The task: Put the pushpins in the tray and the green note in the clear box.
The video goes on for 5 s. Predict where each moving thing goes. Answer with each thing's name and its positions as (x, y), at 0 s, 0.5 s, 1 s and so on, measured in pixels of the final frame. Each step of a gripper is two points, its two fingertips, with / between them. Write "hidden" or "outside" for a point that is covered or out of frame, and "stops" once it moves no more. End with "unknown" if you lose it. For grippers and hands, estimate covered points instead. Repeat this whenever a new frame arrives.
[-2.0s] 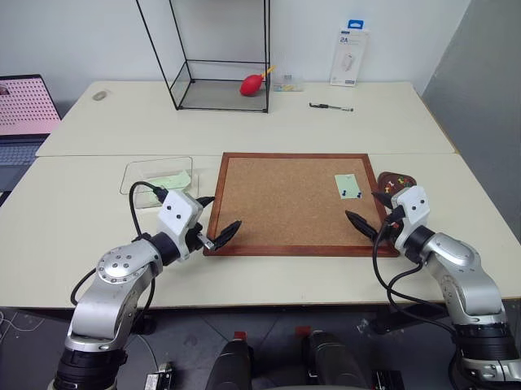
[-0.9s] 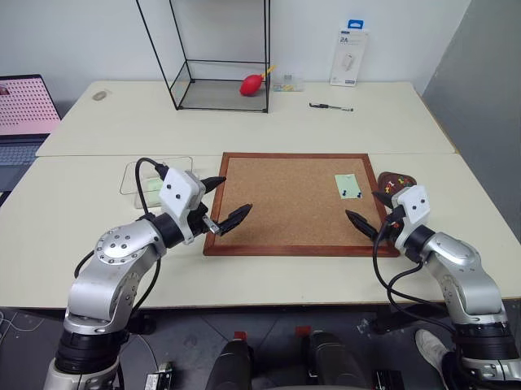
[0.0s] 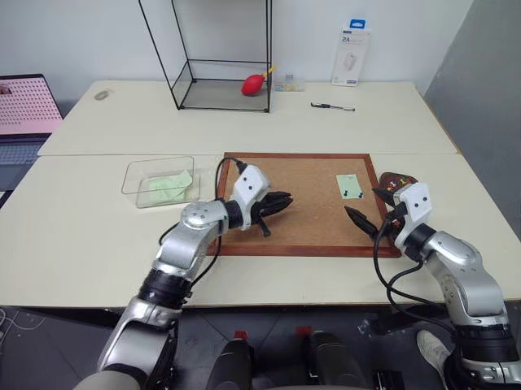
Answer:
clear pushpin: (348, 178) (348, 178) (348, 178) (348, 178) (348, 174) (353, 163) (396, 172) (399, 180) hidden hidden hidden
left gripper: (291, 194)/(293, 199) (298, 211)/(300, 213) stops
right gripper: (344, 206)/(372, 188) (339, 193)/(366, 177) (337, 175)/(361, 165) (347, 178)/(351, 175) (346, 174)/(350, 171) (350, 163)/(354, 160) (394, 172)/(398, 170) (396, 181)/(401, 178) (388, 185)/(407, 174) (377, 185)/(404, 171) (351, 192)/(374, 181)

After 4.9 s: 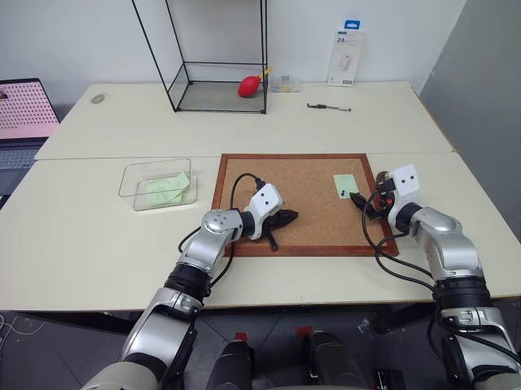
blue pushpin: (359, 195) (359, 191) (360, 186) (366, 181) (392, 188) hidden hidden hidden hidden hidden hidden
right gripper: (350, 193)/(375, 181) (353, 189)/(370, 181) (356, 185)/(364, 181) (363, 181)/(367, 178) (390, 189)/(393, 186) (391, 194)/(402, 186) (384, 194)/(407, 181) (377, 188)/(403, 175) (341, 196)/(365, 184) (334, 193)/(350, 186) (340, 193)/(344, 190)

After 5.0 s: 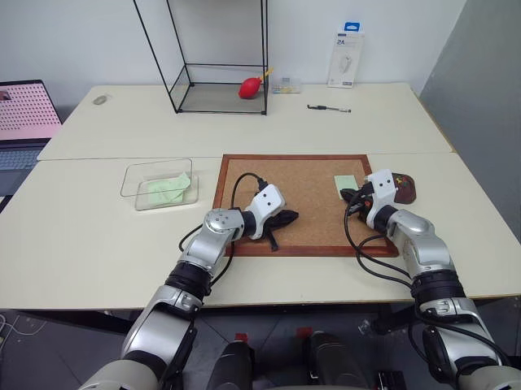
green paper note: (348, 186) (340, 171) (336, 176) (332, 177) (324, 180) (320, 181) (319, 180) (317, 180) (315, 180) (313, 184) (310, 184)
blue pushpin: (344, 193) (335, 171) (329, 176) (325, 179) (317, 179) (313, 179) (314, 177) (318, 173) (328, 164) (383, 174) (394, 184)
left gripper: (297, 213)/(299, 215) (297, 213)/(299, 215) (288, 202)/(295, 209) (283, 193)/(299, 210) (294, 173)/(312, 196) (304, 167)/(317, 187) (309, 175)/(313, 183) (310, 180)/(312, 183) (311, 184)/(313, 186) (305, 189)/(307, 191) (303, 188)/(304, 190)
right gripper: (340, 193)/(344, 190) (333, 170)/(335, 167) (327, 176)/(329, 173) (322, 178)/(325, 175) (314, 178)/(316, 175) (310, 178)/(312, 175) (311, 176)/(313, 174) (315, 172)/(317, 169) (325, 163)/(327, 160) (379, 173)/(382, 171) (392, 184)/(396, 181)

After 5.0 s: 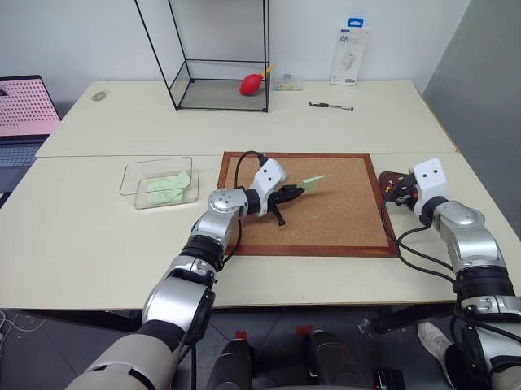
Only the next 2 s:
green paper note: (310, 184) (306, 172) (268, 156) (215, 167) (161, 178)
left gripper: (303, 188)/(304, 190) (297, 177)/(298, 179) (265, 156)/(267, 159) (208, 164)/(212, 168) (151, 171)/(156, 178)
right gripper: (392, 184)/(396, 181) (384, 175)/(406, 165) (359, 169)/(388, 151) (318, 182)/(340, 158) (278, 195)/(293, 165)

